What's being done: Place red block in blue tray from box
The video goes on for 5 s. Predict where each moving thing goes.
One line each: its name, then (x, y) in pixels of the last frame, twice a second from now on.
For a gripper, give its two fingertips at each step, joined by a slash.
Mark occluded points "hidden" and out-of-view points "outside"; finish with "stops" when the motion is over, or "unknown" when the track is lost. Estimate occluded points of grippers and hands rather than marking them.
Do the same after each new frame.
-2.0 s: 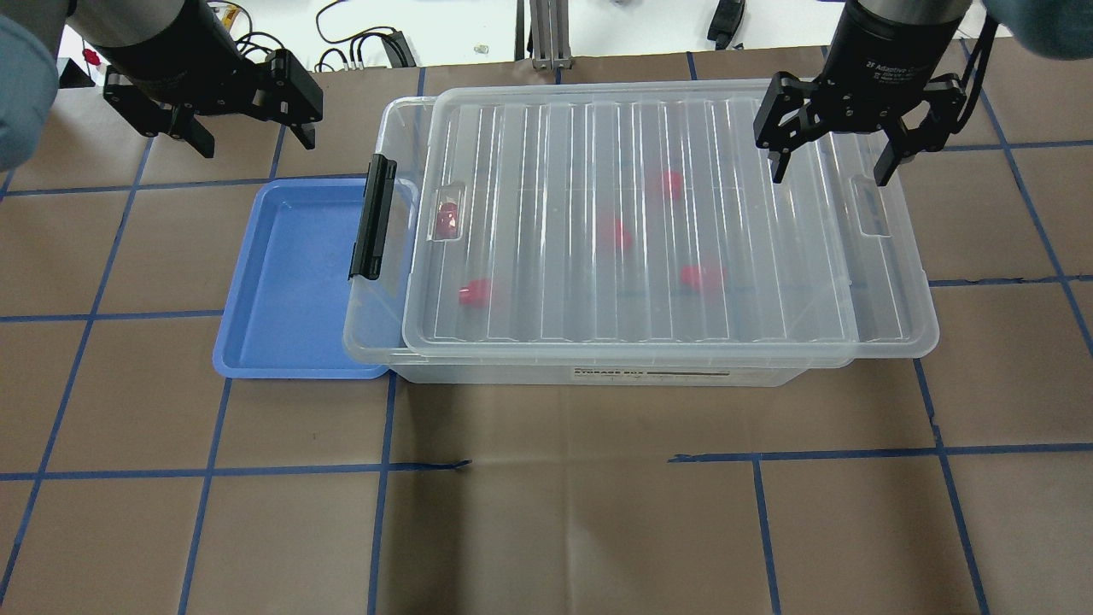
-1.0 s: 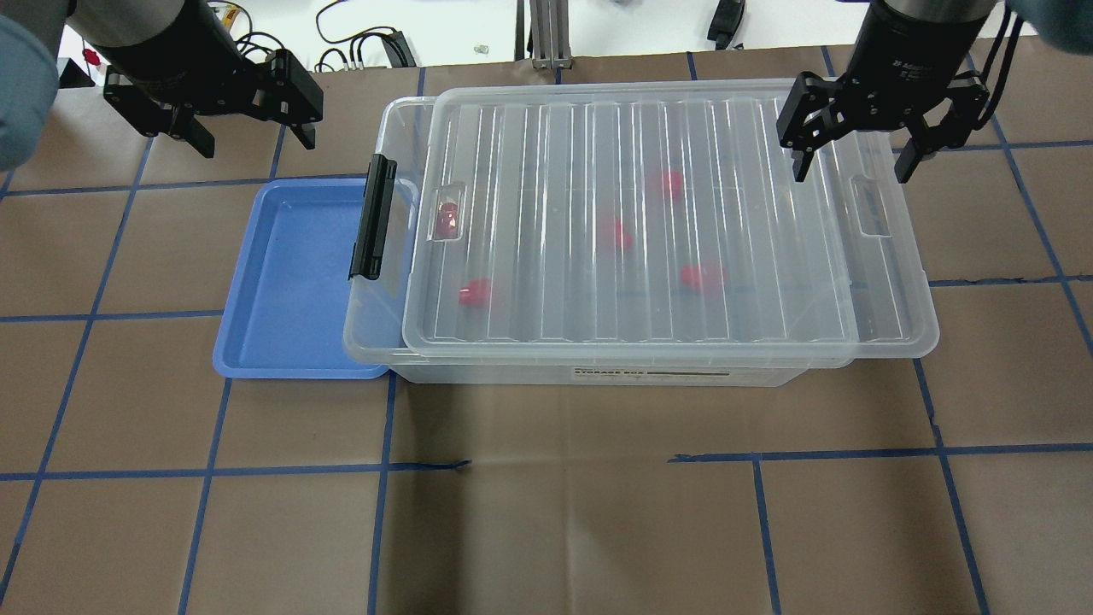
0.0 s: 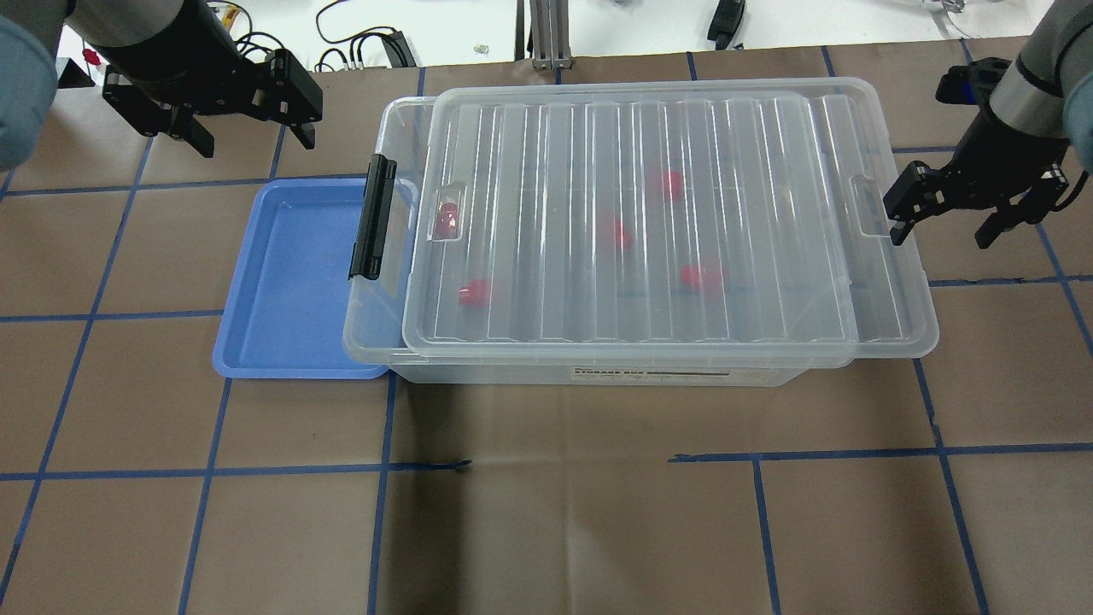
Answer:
clear plastic box lid: (664, 219) (664, 219) (689, 219) (743, 219) (795, 220) (825, 220) stops
robot's left gripper: (216, 149)/(308, 141) (216, 149)/(308, 141) (217, 150)/(309, 141) (217, 150)/(309, 141) (220, 152)/(311, 144) (233, 155)/(323, 151) (244, 146)/(324, 170) (275, 146)/(327, 203) (326, 168)/(350, 233) (401, 182)/(415, 246) (442, 193)/(450, 252)
robot's right gripper: (898, 240)/(977, 243) (892, 256)/(969, 256) (920, 253)/(997, 247) (980, 255)/(1057, 247) (1038, 254)/outside (1080, 254)/outside (1088, 222)/outside (960, 189)/(1056, 195) (793, 188)/(885, 203) (762, 198)/(854, 212) (764, 198)/(855, 208)

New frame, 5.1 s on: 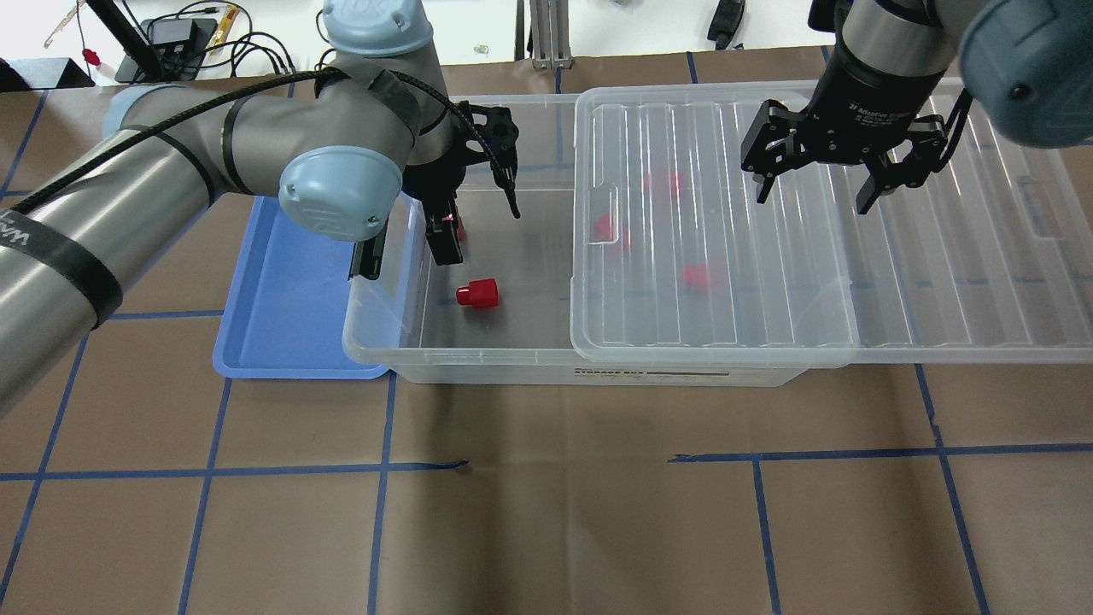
red block: (476, 294) (476, 294) (478, 295) (480, 292) (461, 258) (394, 200) (301, 193) (273, 251) (291, 287) (307, 294) (307, 294)
robot's left gripper: (448, 201)/(454, 259) (466, 242)/(468, 295) (478, 278)/(479, 328) (488, 291)/(488, 326) (478, 256)/(478, 278) (403, 181)/(406, 205) (305, 186)/(305, 209) (284, 246)/(282, 267) (302, 282)/(299, 301) (316, 276)/(312, 304) (306, 229)/(303, 282)
robot's right gripper: (764, 198)/(855, 208) (765, 201)/(856, 209) (765, 202)/(856, 209) (765, 202)/(856, 209) (765, 202)/(856, 209) (765, 202)/(856, 209) (767, 199)/(858, 206) (820, 189)/(911, 192) (1002, 200)/(1091, 197) outside outside

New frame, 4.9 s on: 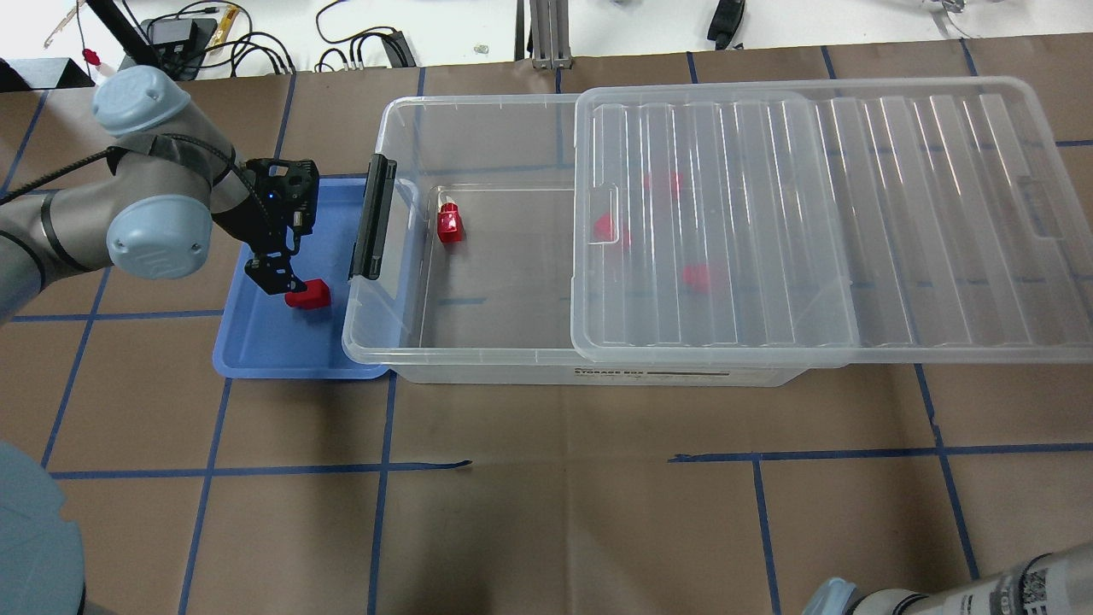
clear plastic box lid: (828, 220) (828, 220) (818, 220) (792, 218) (755, 219) (717, 221) (679, 222) (647, 222) stops
robot's left gripper: (307, 236)/(302, 288) (307, 186)/(315, 240) (302, 165)/(335, 218) (293, 171)/(360, 202) (275, 178)/(357, 194) (264, 182)/(348, 195) stops
robot's right gripper: outside outside (1083, 253)/outside (1056, 247)/outside (1022, 246)/outside (980, 250)/(1054, 247) (939, 246)/(1011, 240) (898, 242)/(970, 236) (893, 232)/(966, 226) (845, 193)/(929, 193) (785, 178)/(877, 184)

